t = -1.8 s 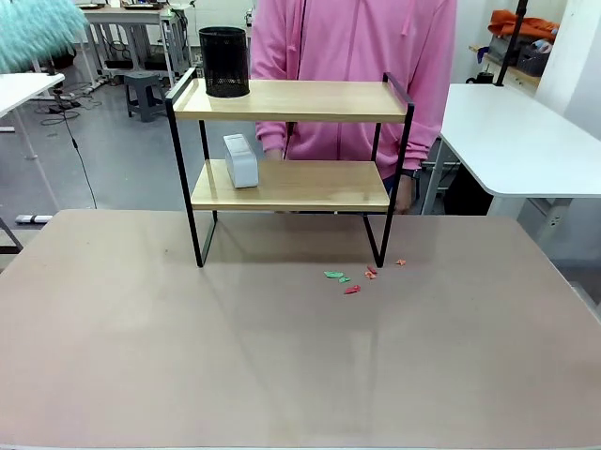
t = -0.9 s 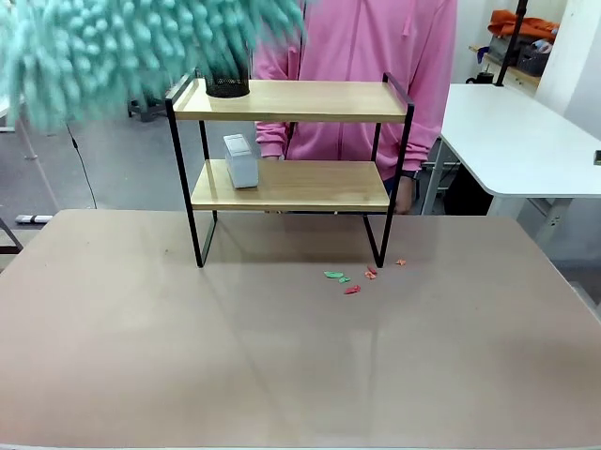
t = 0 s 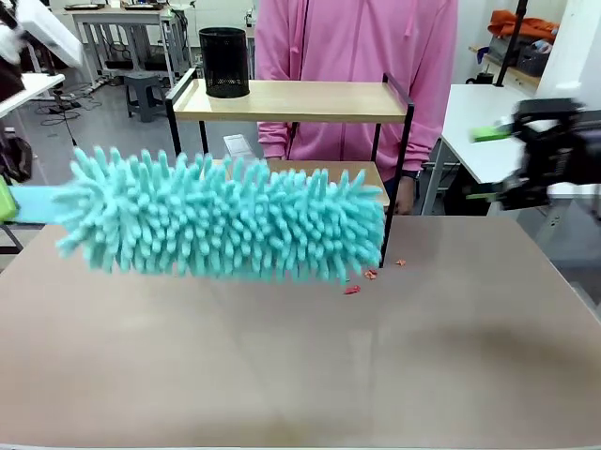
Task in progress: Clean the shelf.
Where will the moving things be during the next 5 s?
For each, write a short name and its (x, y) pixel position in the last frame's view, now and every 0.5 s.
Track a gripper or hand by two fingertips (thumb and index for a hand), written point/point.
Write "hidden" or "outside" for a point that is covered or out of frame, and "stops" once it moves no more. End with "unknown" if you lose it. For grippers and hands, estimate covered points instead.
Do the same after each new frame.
turquoise microfiber duster: (177, 215) (177, 243) (194, 258) (204, 264) (207, 263) (208, 263) (208, 265) (208, 266) (219, 264) (237, 259) (337, 193)
robot's left gripper: (4, 217)/(14, 218) (20, 238)/(29, 241) (40, 247)/(49, 250) (56, 253)/(64, 256) (60, 251)/(68, 254) (61, 252)/(68, 255) (61, 253)/(68, 256) (59, 254)/(67, 257) (34, 236)/(83, 256) (17, 219)/(65, 244) outside/(28, 204)
robot's right gripper: (468, 190)/(472, 135) (409, 214)/(409, 164) (382, 238)/(381, 191) (343, 269)/(347, 223) (325, 301)/(329, 261) (328, 301)/(331, 273) (323, 296)/(324, 289) (322, 297)/(323, 290) (323, 298)/(323, 292) (328, 295)/(328, 289) (415, 235)/(419, 228)

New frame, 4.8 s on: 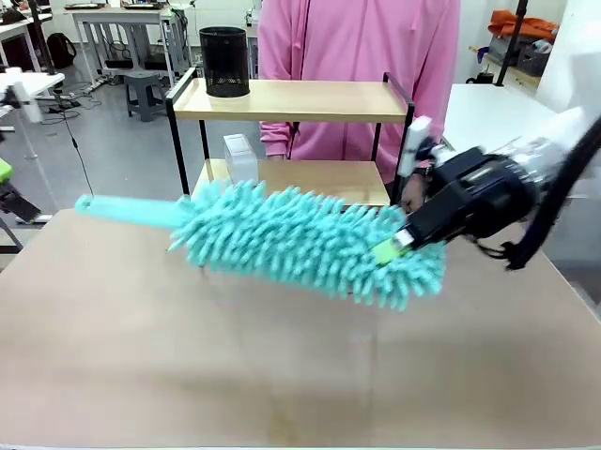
turquoise microfiber duster: (270, 235) (436, 131) (568, 54) (566, 87) (564, 120) (563, 140) (563, 139) (550, 136) (481, 78) (402, 34) (381, 36)
hand on the left: (284, 196)/(281, 211) (283, 196)/(281, 211) (283, 197)/(281, 212) (282, 197)/(280, 212) (282, 198)/(280, 212) (281, 198)/(280, 212) (280, 198)/(278, 212) (276, 198)/(273, 212) (263, 197)/(260, 212) (250, 190)/(247, 206) (248, 185)/(245, 202)
hand on the right: (402, 204)/(407, 214) (402, 205)/(407, 214) (411, 199)/(415, 209) (457, 168)/(455, 181) (504, 137)/(494, 153) (531, 118)/(518, 136) (528, 118)/(516, 135) (515, 117)/(504, 134) (450, 101)/(447, 112) (391, 89)/(394, 98) (377, 89)/(379, 99)
robot's left gripper: (5, 185)/(39, 221) (27, 131)/(50, 179) stops
robot's right gripper: (363, 270)/(365, 263) (512, 164)/(523, 155) outside outside outside outside outside outside (562, 201)/(575, 142) (443, 247)/(436, 192) (445, 247)/(439, 193)

